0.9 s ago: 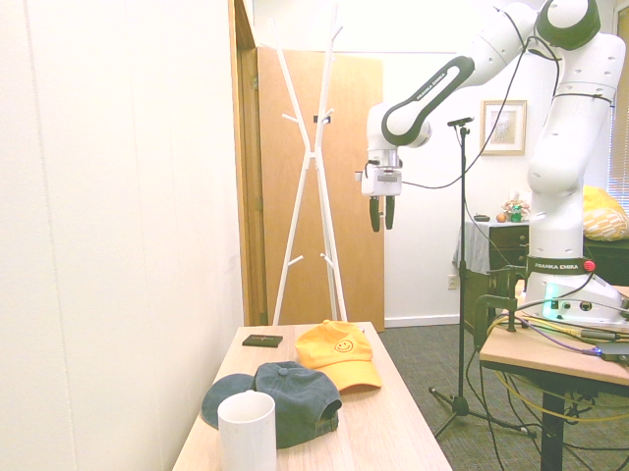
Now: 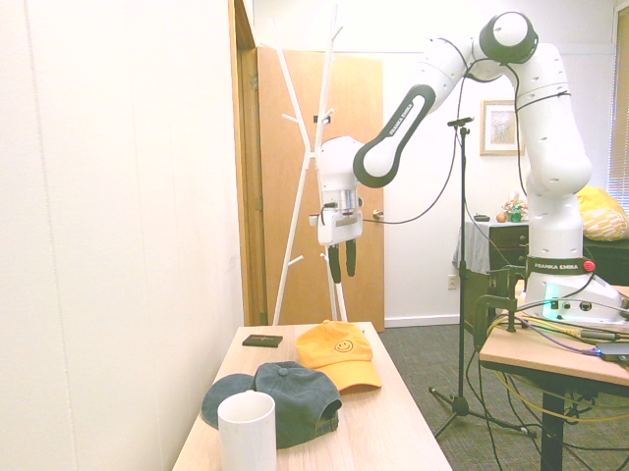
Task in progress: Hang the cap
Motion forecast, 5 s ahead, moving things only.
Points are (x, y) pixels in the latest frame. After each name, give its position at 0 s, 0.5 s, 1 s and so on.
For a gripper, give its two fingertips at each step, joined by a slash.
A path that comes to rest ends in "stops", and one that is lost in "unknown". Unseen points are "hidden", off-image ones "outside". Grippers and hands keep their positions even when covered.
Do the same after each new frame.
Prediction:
yellow smiley cap: (338, 355) (338, 355) (338, 355) (338, 355) (338, 355) (335, 349) (329, 309) (330, 226) (338, 165) (342, 126) (335, 117)
robot gripper: (337, 283)/(351, 276) (332, 301)/(346, 292) (327, 319)/(342, 309) (325, 329)/(338, 320) (328, 327)/(335, 321) (329, 318)/(332, 316) (327, 274)/(330, 272) (328, 194)/(331, 192) (335, 136)/(338, 134) (338, 99)/(341, 97) (332, 91)/(335, 89)

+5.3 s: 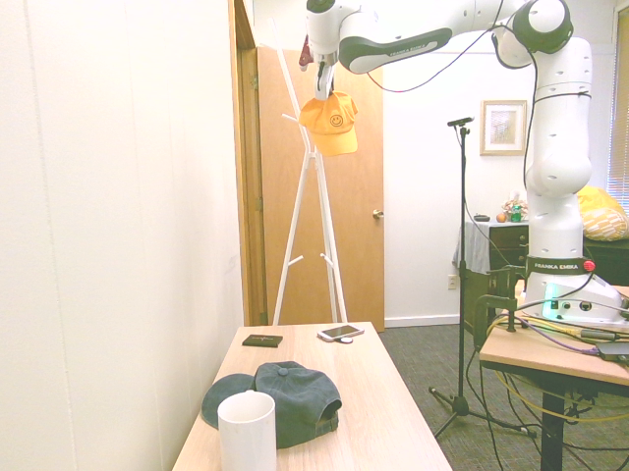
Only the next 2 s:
yellow smiley cap: (329, 123) (325, 138) (323, 145) (326, 149) (327, 150)
robot gripper: (327, 97)/(330, 94) (321, 112)/(324, 109) (319, 119)/(322, 116) (319, 121)/(324, 113) (313, 130)/(323, 116)

